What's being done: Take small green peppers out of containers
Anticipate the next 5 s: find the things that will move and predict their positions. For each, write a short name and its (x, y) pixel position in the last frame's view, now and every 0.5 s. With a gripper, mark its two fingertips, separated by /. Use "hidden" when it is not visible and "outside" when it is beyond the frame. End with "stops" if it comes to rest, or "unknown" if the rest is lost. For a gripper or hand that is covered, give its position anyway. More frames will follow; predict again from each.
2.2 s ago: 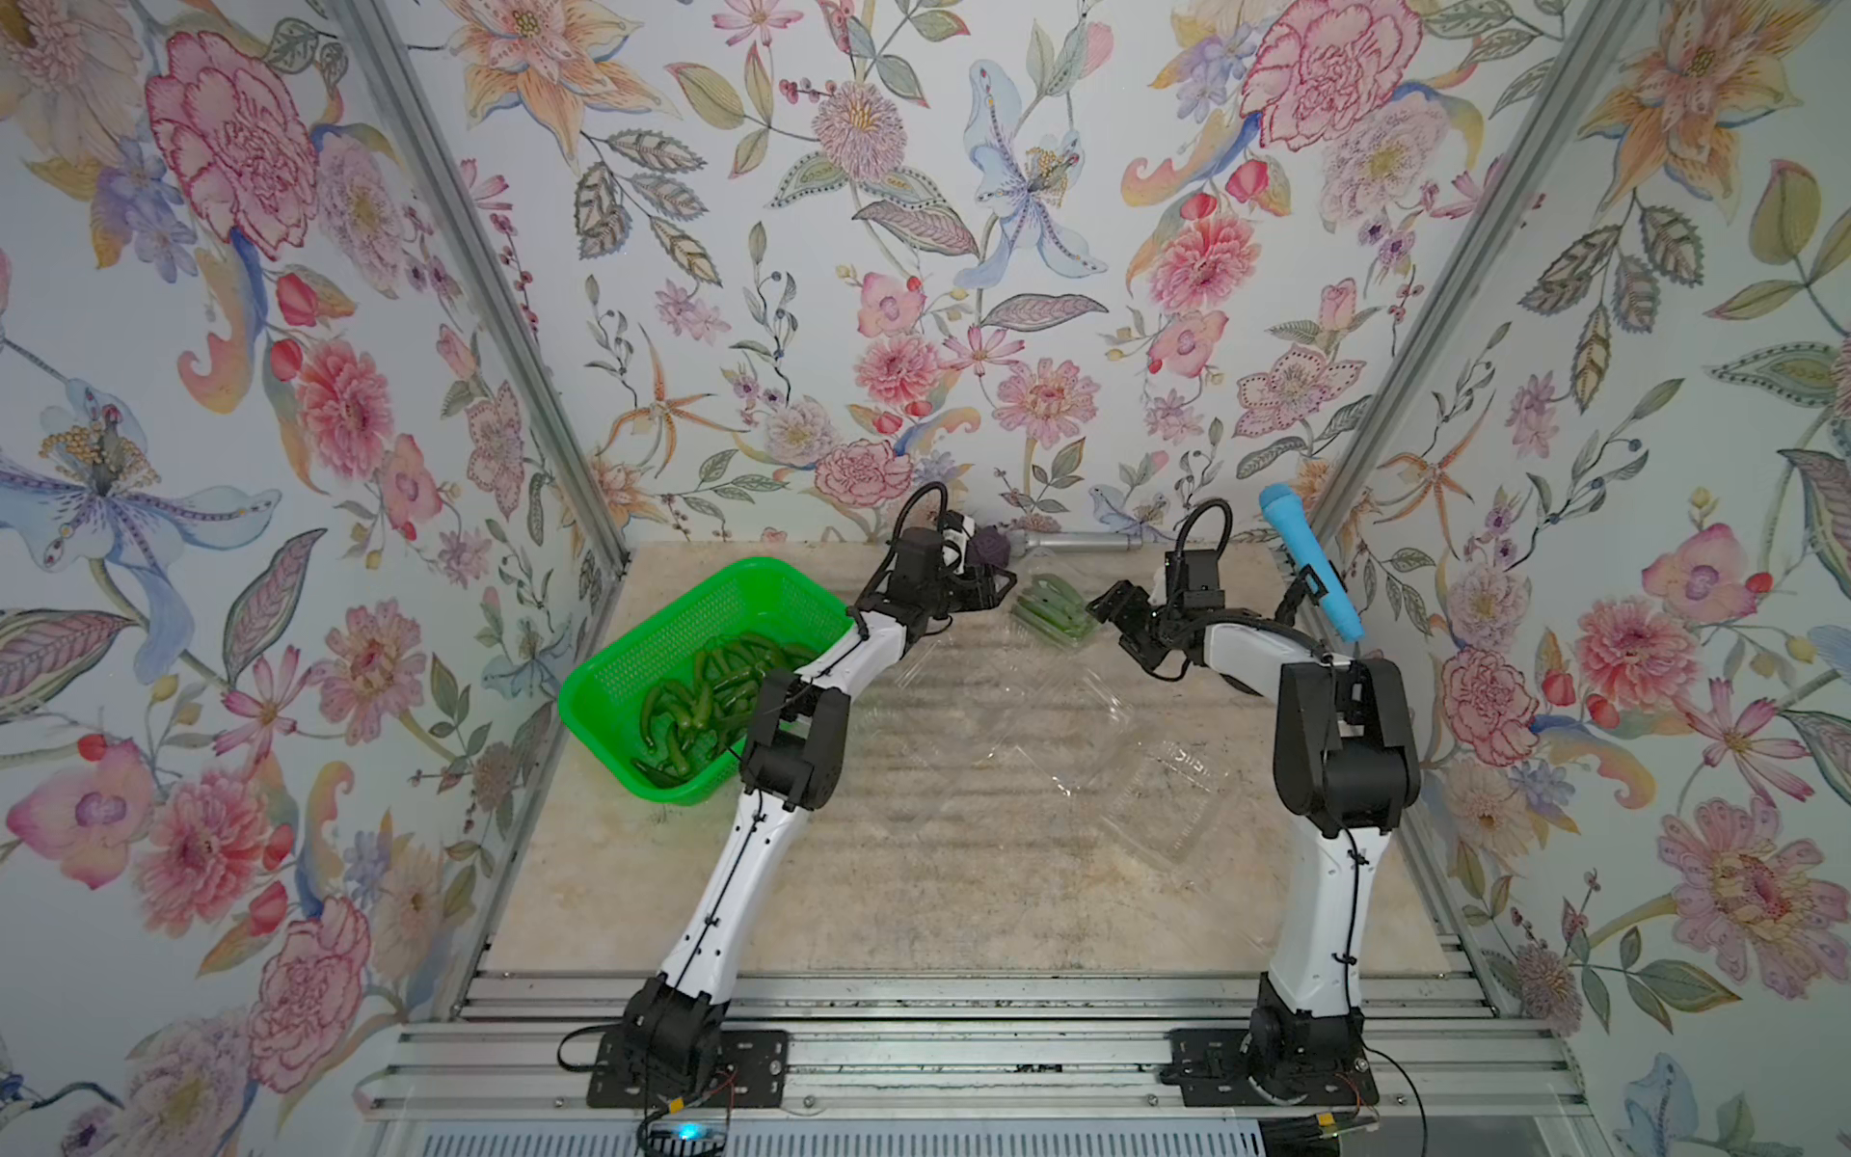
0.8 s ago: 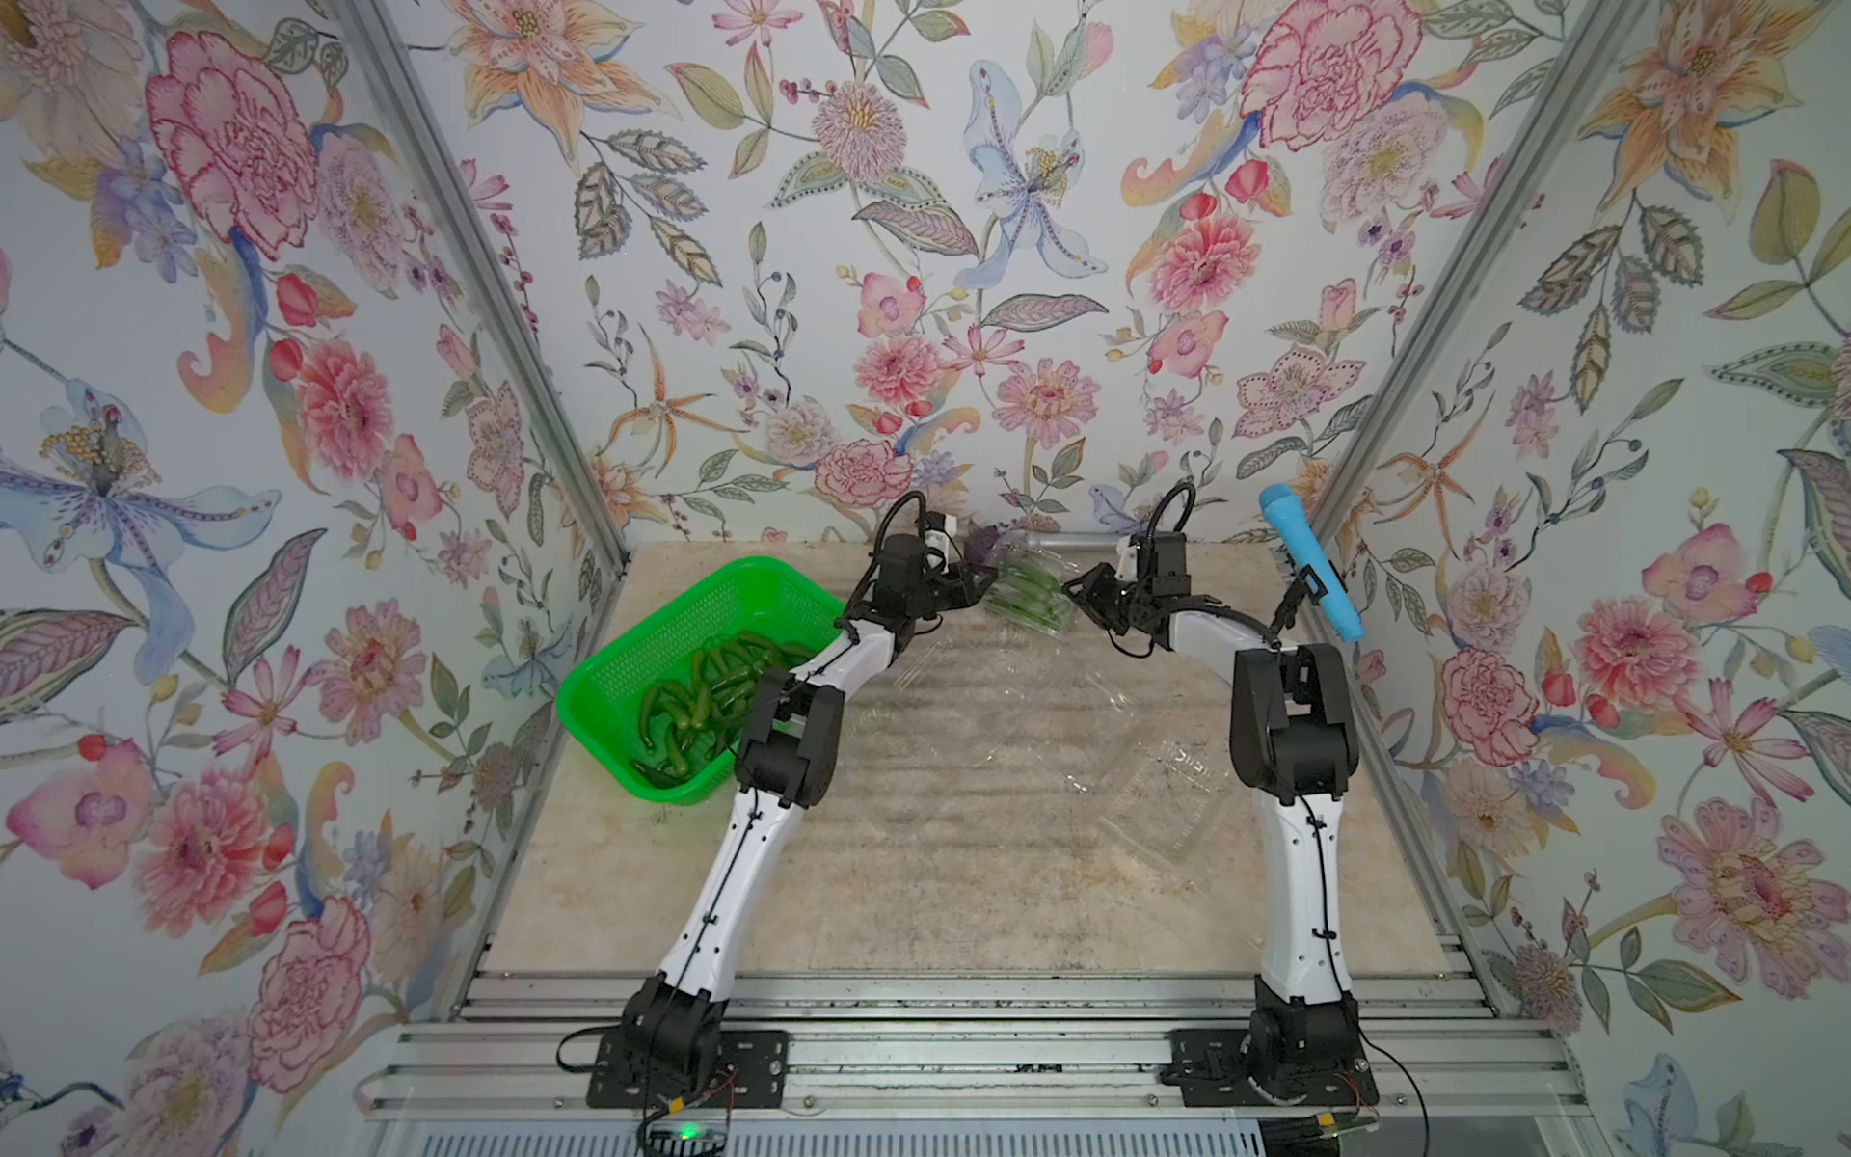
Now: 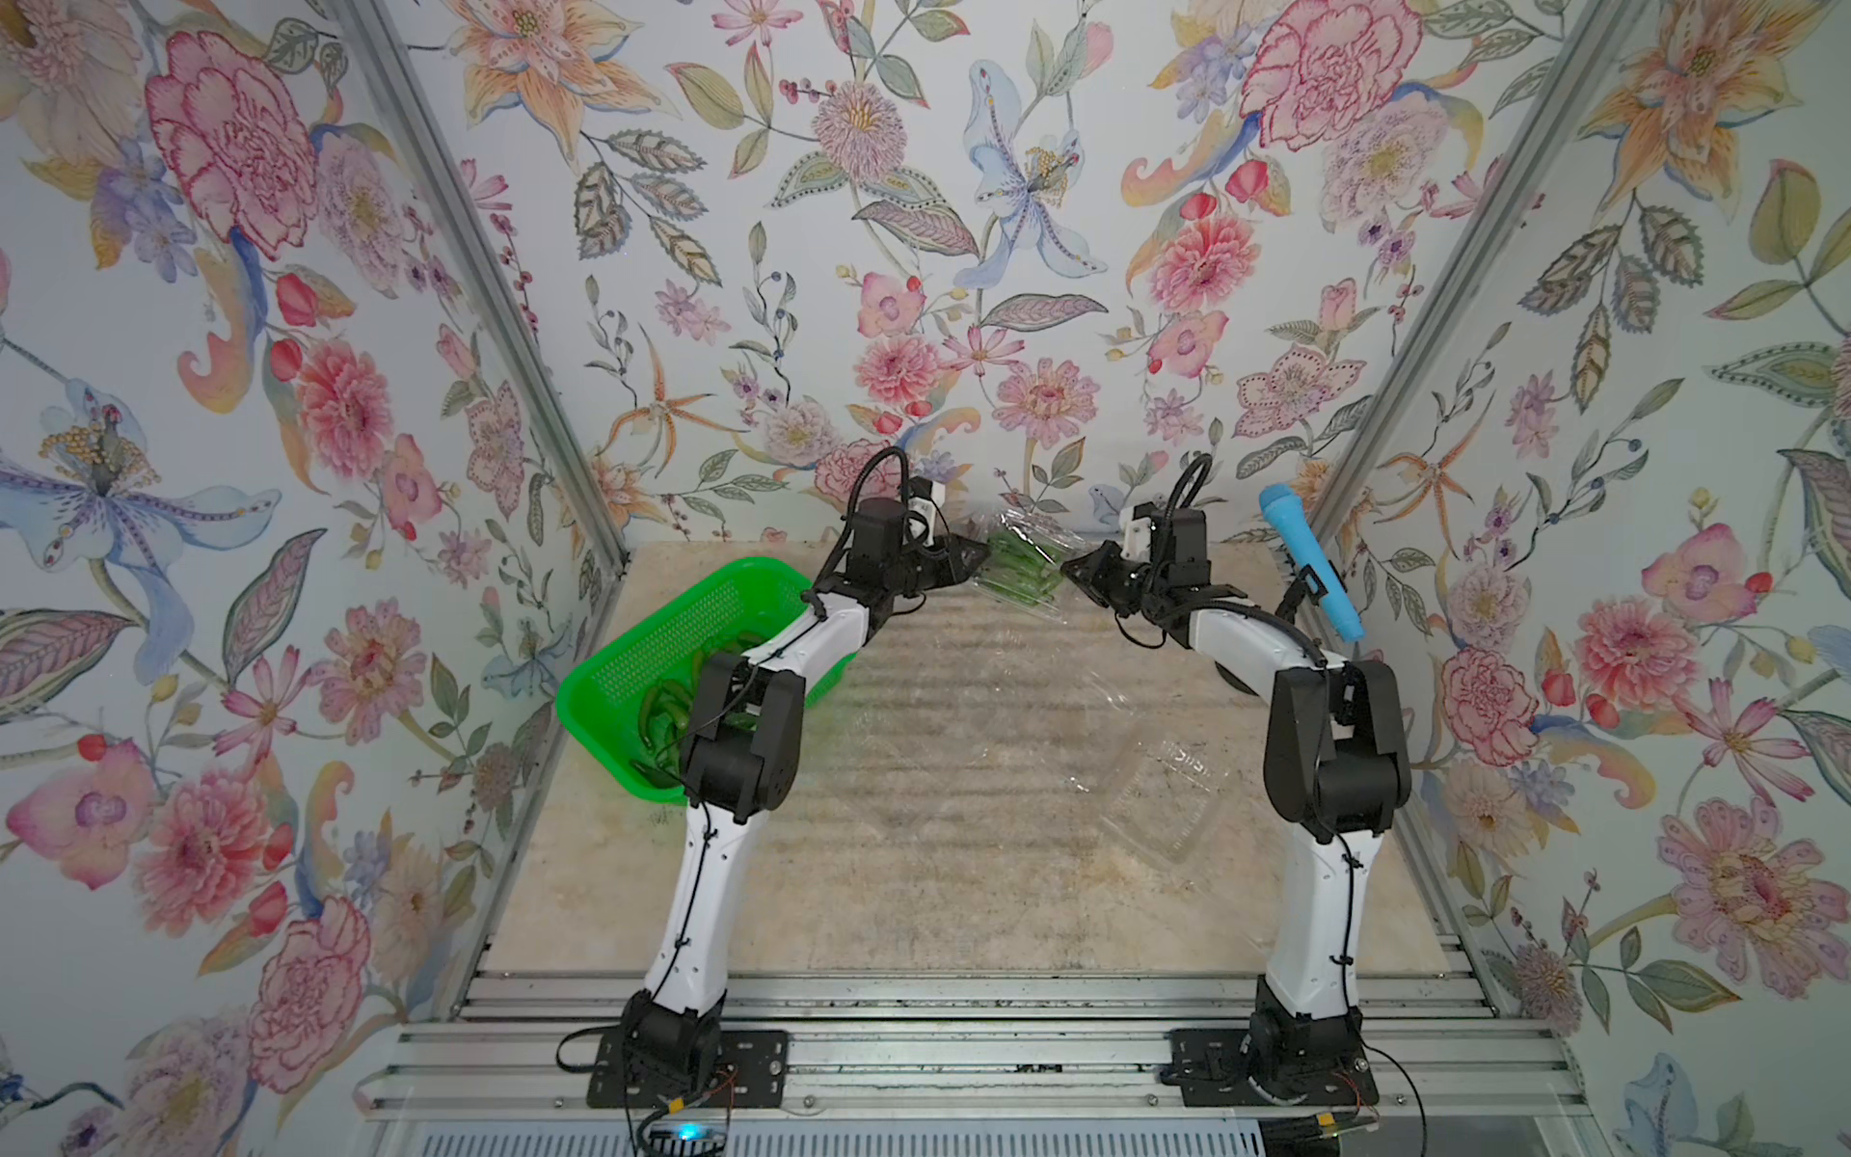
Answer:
clear plastic clamshell container: (1021, 558) (1024, 636) (1029, 748) (1034, 860) (1021, 868) (1005, 853) (998, 854) (996, 854) (989, 845) (1001, 821) (1012, 833)
small green peppers: (1018, 567) (1021, 645) (1028, 754) (1034, 863) (1018, 869) (1000, 853) (995, 854) (993, 857) (983, 845) (995, 830) (1006, 839)
small green peppers: (1018, 570) (1021, 648) (1028, 758) (1034, 869) (1018, 875) (1000, 859) (996, 860) (996, 862) (989, 850) (1004, 833) (1012, 842)
small green peppers: (1018, 570) (1021, 648) (1028, 760) (1034, 871) (1020, 878) (1002, 862) (998, 863) (997, 865) (995, 853) (1009, 833) (1018, 842)
robot's left gripper: (984, 550)/(992, 548) (984, 623)/(994, 619) (1011, 780)/(1024, 779) (988, 870)/(1003, 868) (960, 875)/(980, 870) (925, 861)/(952, 852) (899, 836)/(929, 827) (949, 778)/(981, 776) (974, 771)/(1002, 771) (964, 791)/(989, 787) (964, 796)/(989, 790)
robot's right gripper: (1061, 566)/(1064, 569) (1070, 639)/(1072, 641) (1100, 798)/(1102, 799) (1087, 866)/(1089, 867) (1068, 862)/(1073, 864) (1040, 783)/(1073, 793) (1068, 866)/(1092, 872) (1046, 913)/(1072, 923) (1058, 864)/(1082, 881) (1042, 786)/(1066, 804) (1041, 771)/(1066, 788)

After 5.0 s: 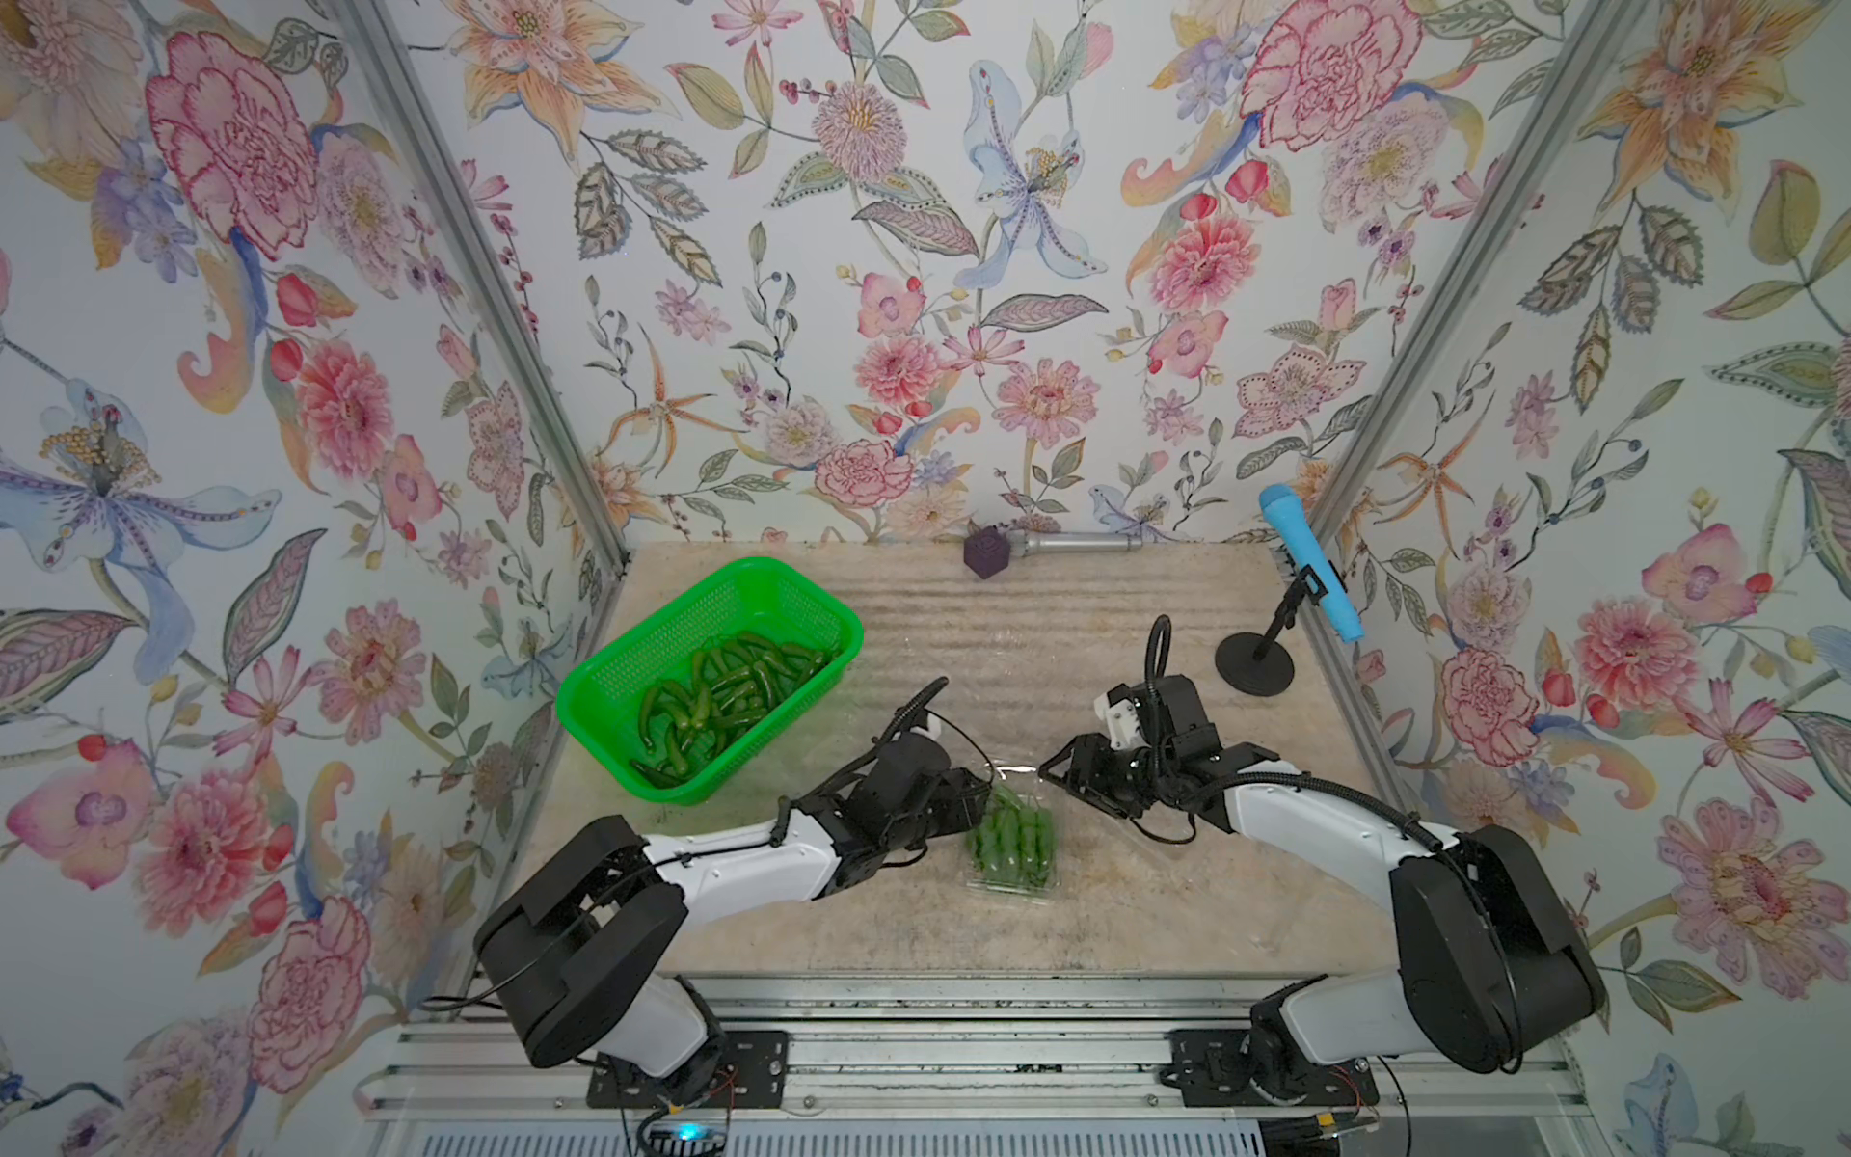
robot's left gripper: (964, 796)/(989, 790) (953, 804)/(978, 798) (936, 800)/(958, 794) (926, 816)/(944, 809) (922, 823)/(940, 816) (928, 820)/(945, 813) (949, 811)/(962, 806) stops
robot's right gripper: (1041, 771)/(1066, 788) (1031, 774)/(1057, 788) (1022, 762)/(1048, 775) (1020, 764)/(1046, 777) (1014, 759)/(1041, 772) (1013, 759)/(1040, 772) (1004, 758)/(1032, 770) (1032, 731)/(1066, 737) (986, 816)/(1021, 803) (953, 832)/(993, 810) (952, 835)/(992, 814)

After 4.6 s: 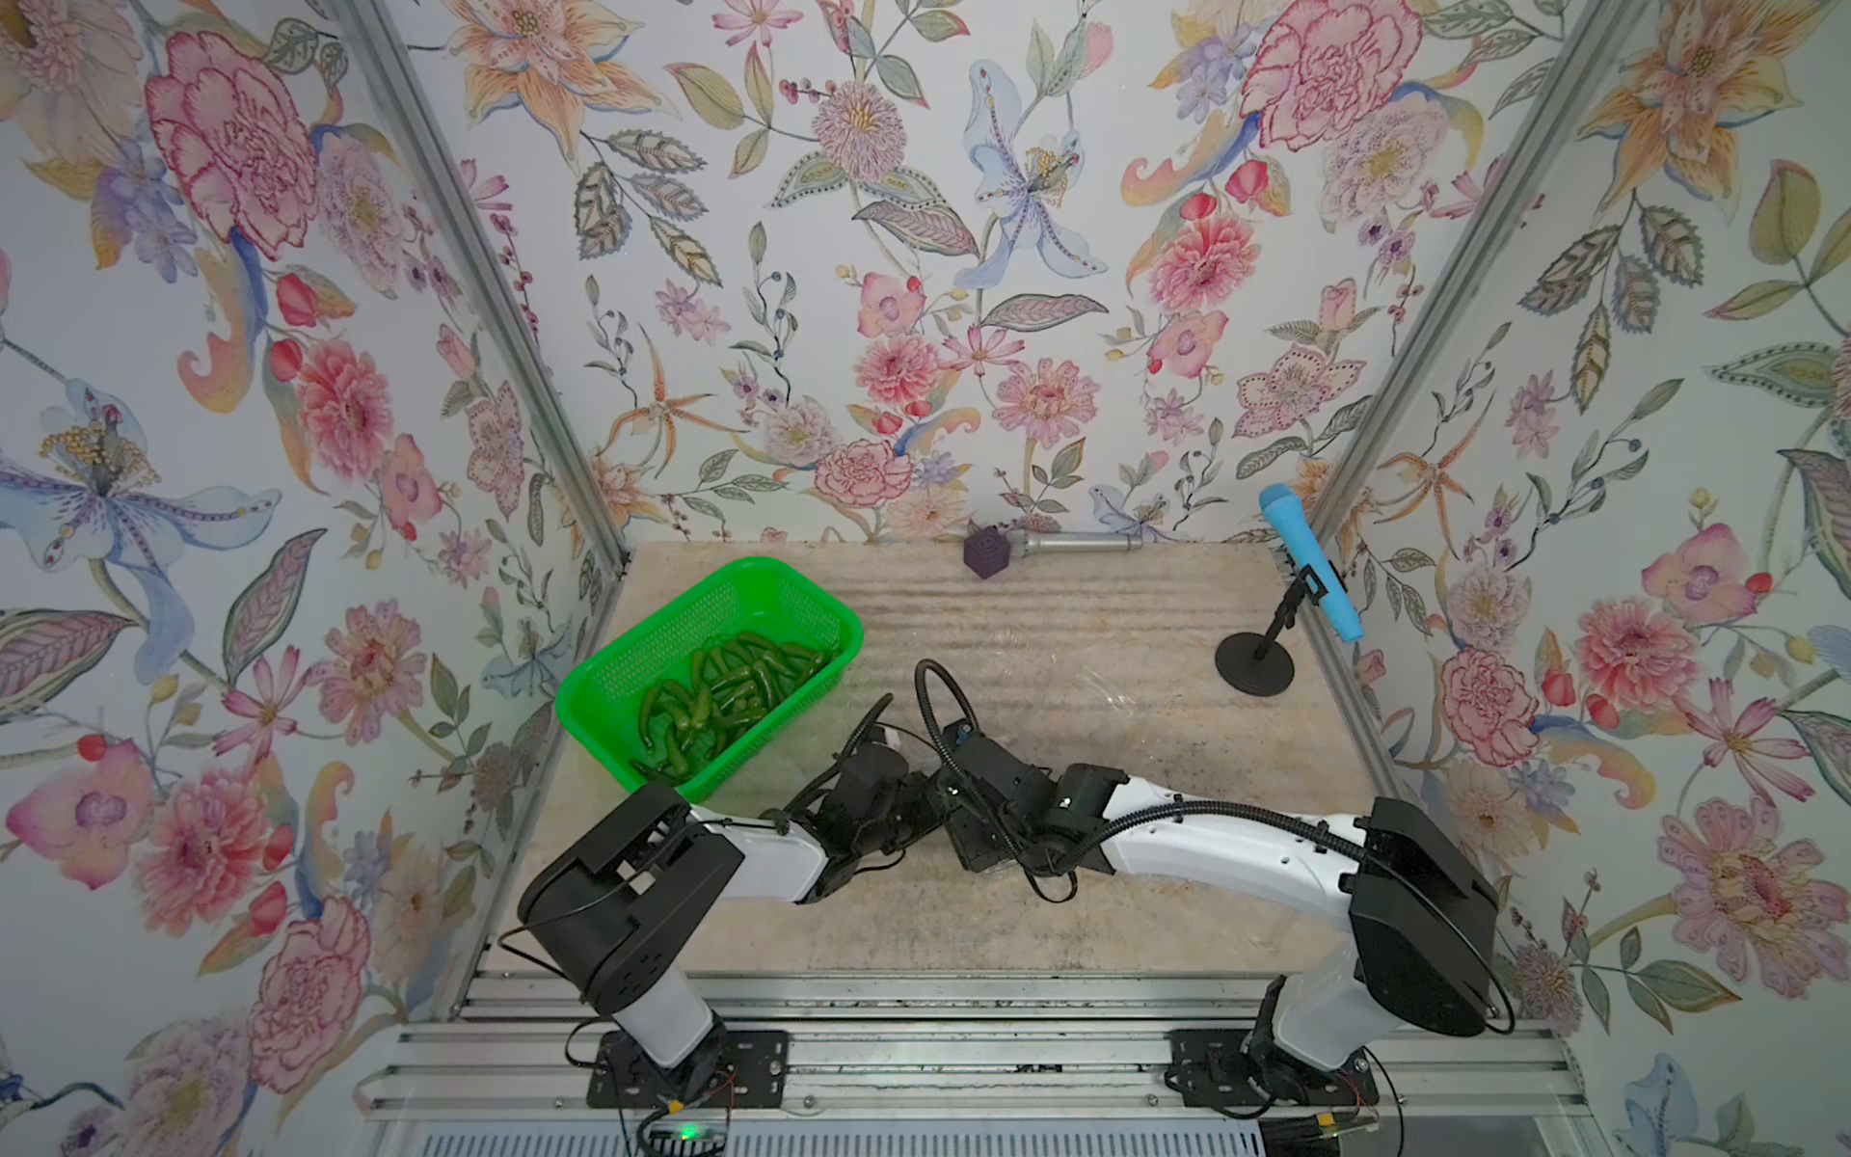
clear plastic clamshell container: (989, 821) (989, 819) (990, 813) (1001, 792) (1045, 727) (1082, 701) (1082, 664) (1082, 633) stops
small green peppers: hidden hidden hidden hidden (983, 799) (973, 787) (991, 772) (1000, 761) (969, 761) stops
robot's left gripper: (945, 801)/(954, 794) (949, 800)/(958, 794) (952, 799)/(961, 793) (954, 799)/(961, 794) (937, 798)/(945, 793) (889, 773)/(901, 766) (872, 767)/(887, 759) (871, 766)/(886, 758) (868, 732)/(884, 723) (873, 738)/(892, 730) (945, 696)/(968, 692)
robot's right gripper: (952, 830)/(992, 809) (954, 834)/(993, 813) (966, 828)/(994, 814) (984, 815)/(986, 814) (1029, 744)/(1031, 744) (1029, 730)/(1034, 730) (1025, 736)/(1039, 737) (1027, 743)/(1040, 745) (1006, 734)/(1027, 734) (1021, 718)/(1048, 719) (1054, 735)/(1082, 738)

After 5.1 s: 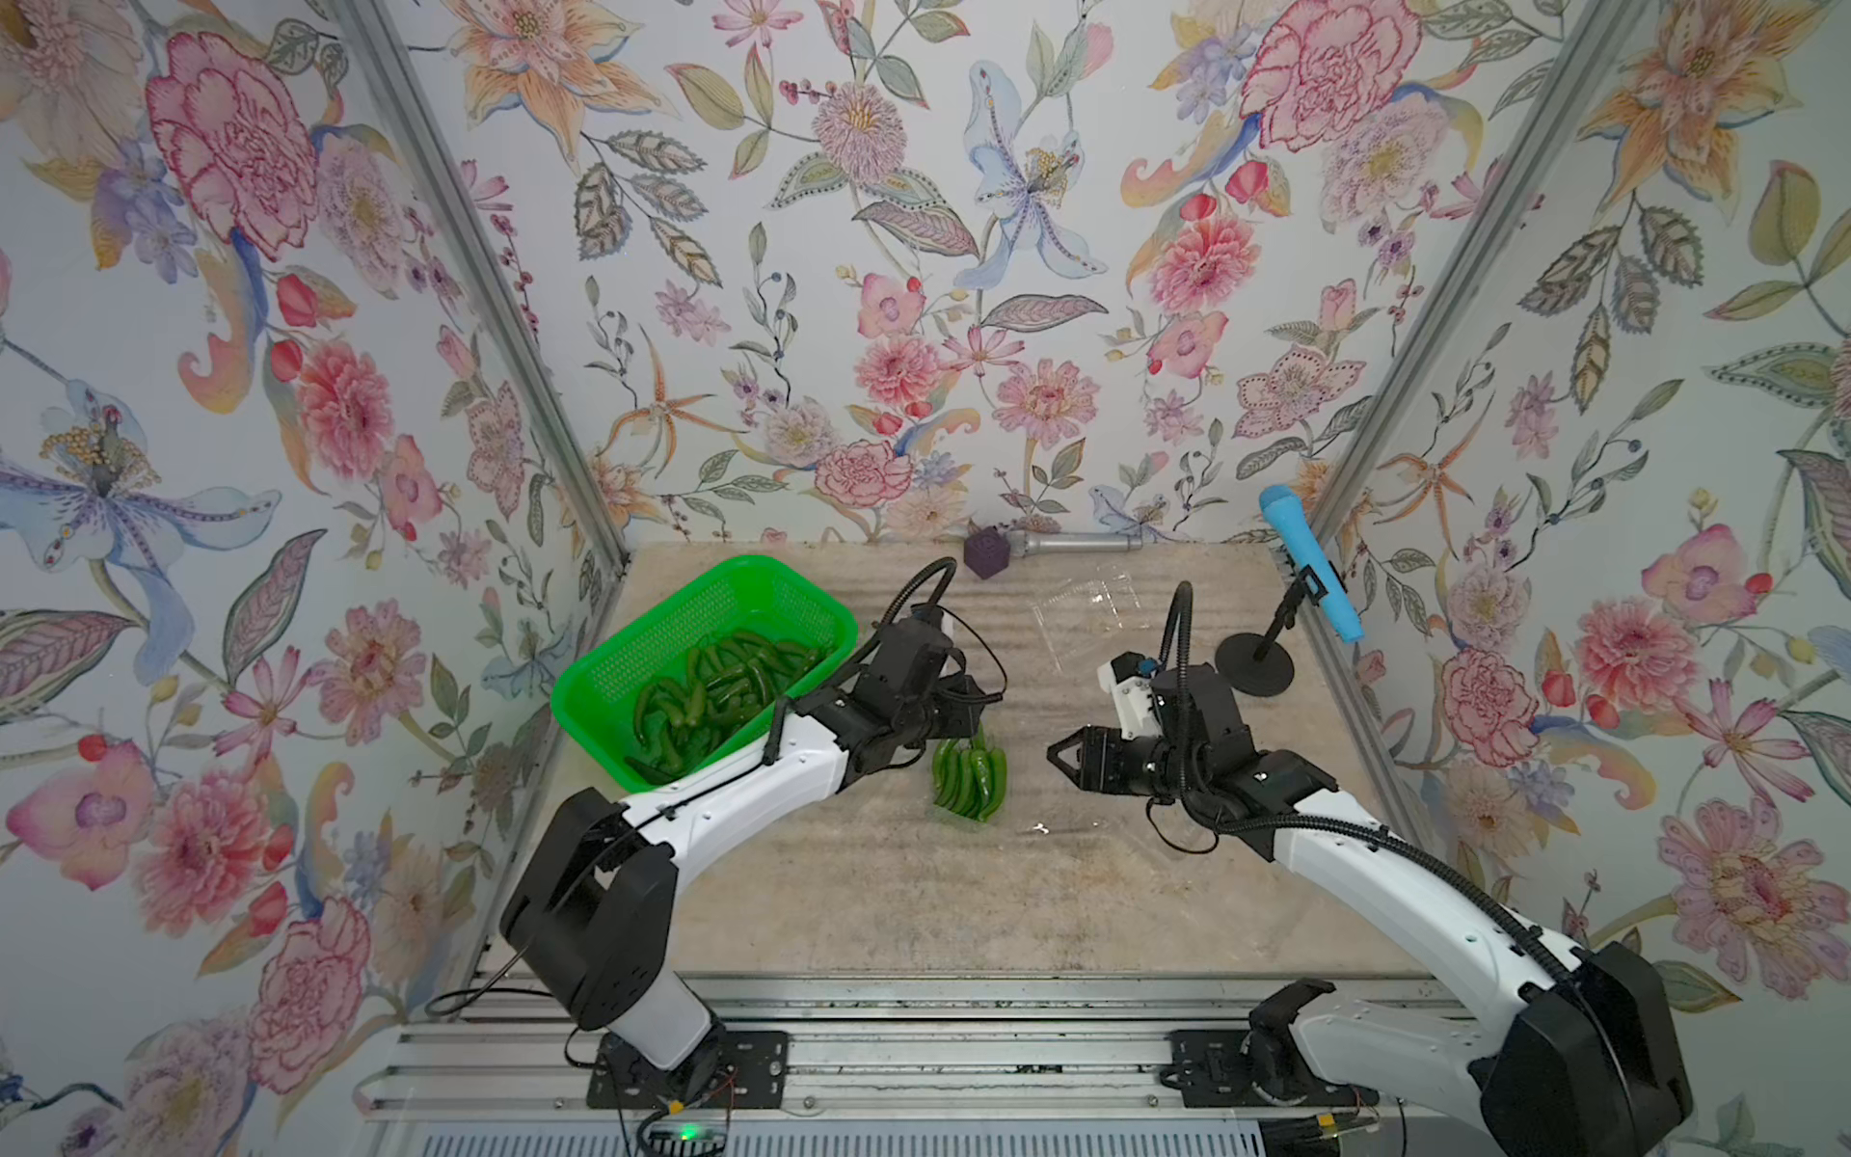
small green peppers: (960, 767) (960, 769) (959, 769) (957, 769) (957, 767) (957, 767) (957, 766) (955, 765) (952, 758) (936, 733) (832, 668)
robot's left gripper: (958, 699)/(982, 697) (941, 720)/(967, 722) (948, 724)/(974, 728) (947, 730)/(972, 734) (959, 722)/(982, 727) (969, 731)/(991, 737) (971, 735)/(990, 741) (974, 742)/(983, 745) (967, 729)/(976, 732) (953, 715)/(963, 718) (818, 623)/(829, 622)

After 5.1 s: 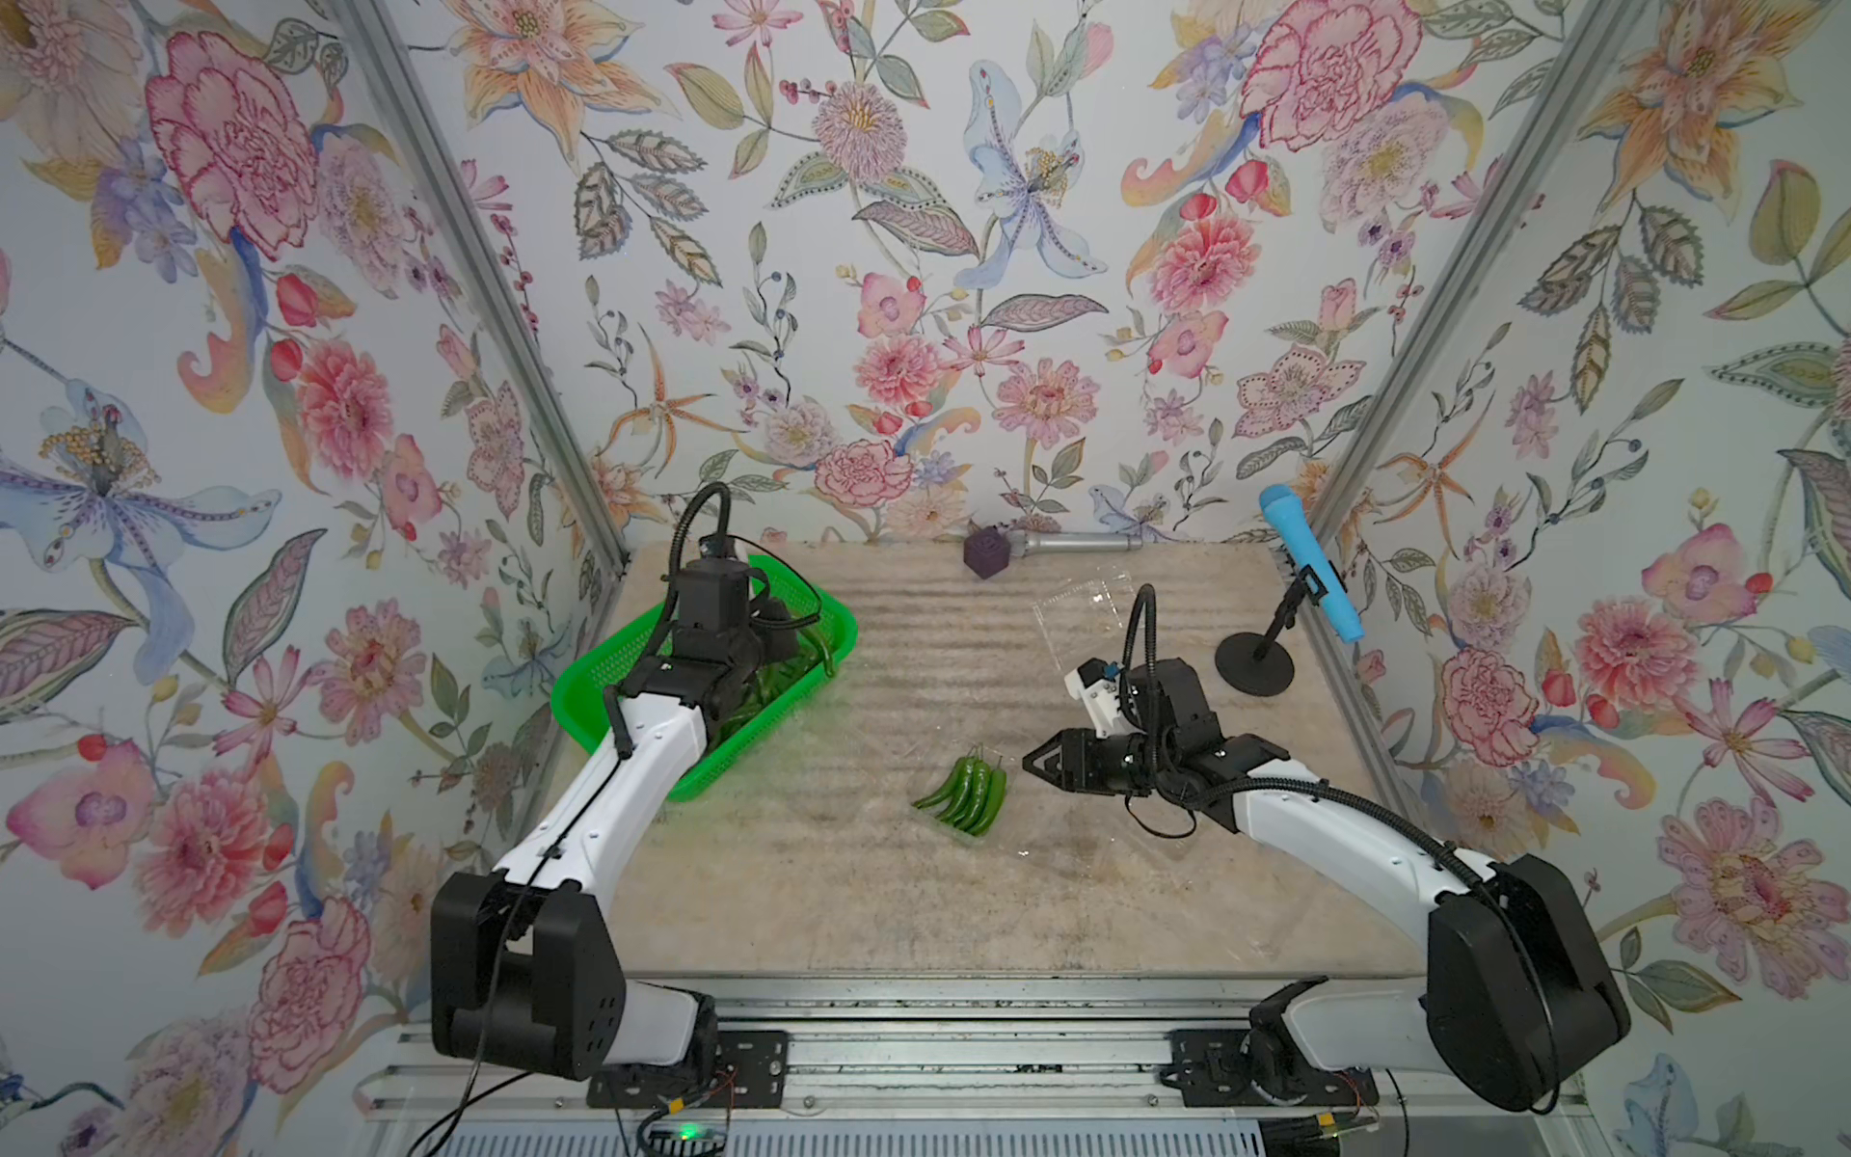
small green peppers: (790, 648) (767, 658) (745, 669) stops
small green peppers: (969, 793) (969, 793) (969, 793) (969, 793) (969, 793) (968, 791) (963, 790) (949, 793) (941, 795) (938, 793) (906, 771)
robot's left gripper: (770, 617)/(780, 615) (686, 677)/(710, 666) (907, 658)/(945, 668) (967, 768)/(1005, 783) (974, 766)/(1007, 777) (971, 757)/(999, 760) (965, 761)/(994, 761) (954, 761)/(982, 760) (946, 765)/(969, 761) stops
robot's right gripper: (1024, 763)/(1045, 766) (1024, 759)/(1045, 762) (1085, 759)/(1107, 768) (1097, 772)/(1118, 782) stops

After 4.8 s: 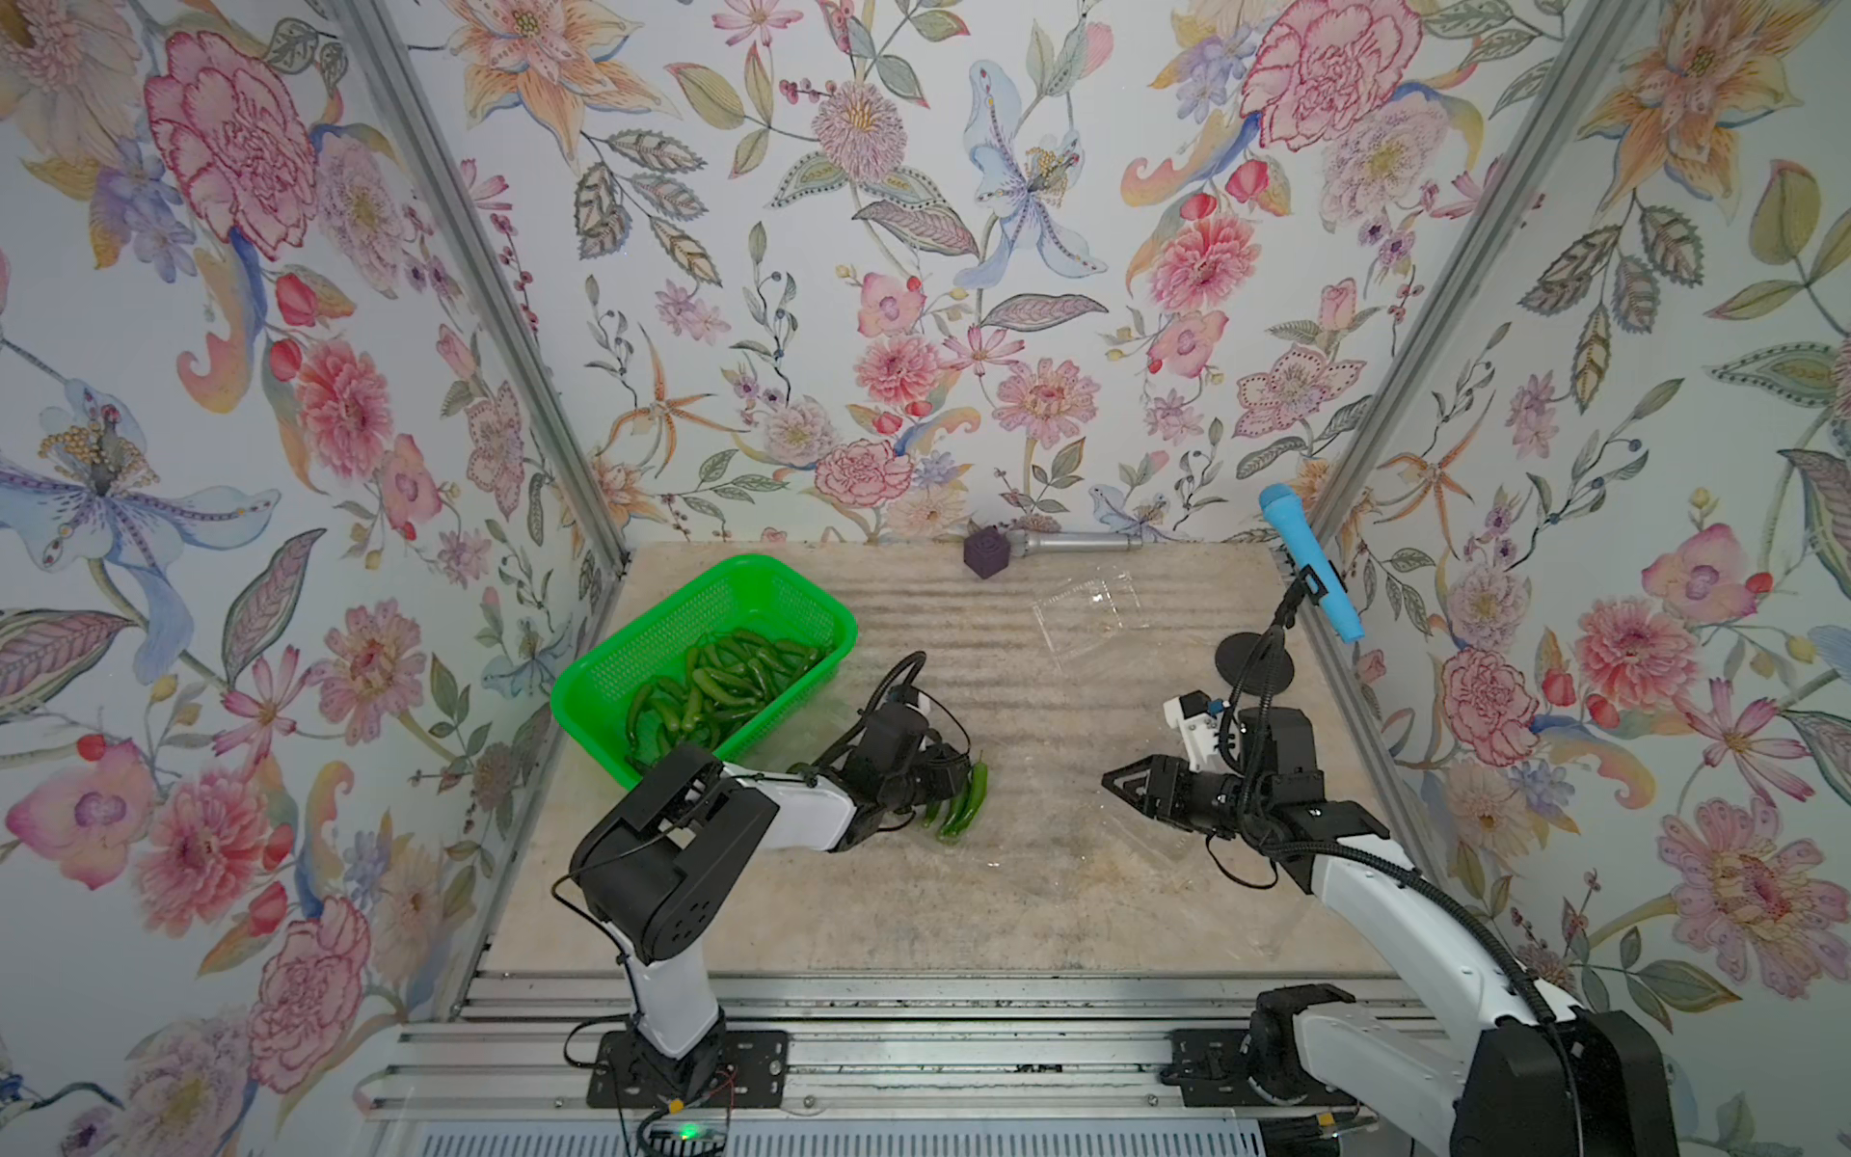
small green peppers: (940, 790) (855, 743) (771, 697) (701, 671) (701, 686) stops
robot's left gripper: (952, 768)/(968, 764) (952, 765)/(961, 763) (874, 662)/(884, 660) (705, 617)/(714, 612) (699, 637)/(725, 623) (860, 744)/(891, 747) (938, 785)/(971, 794) (963, 759)/(996, 767) (962, 758)/(995, 765) (959, 772)/(990, 778) (964, 777)/(980, 779)
robot's right gripper: (1104, 780)/(1123, 788) (1105, 772)/(1123, 780) (1054, 713)/(1073, 718) (967, 709)/(987, 712) (969, 710)/(989, 713) (1052, 751)/(1073, 757) (1068, 772)/(1089, 781) (1074, 774)/(1094, 782) stops

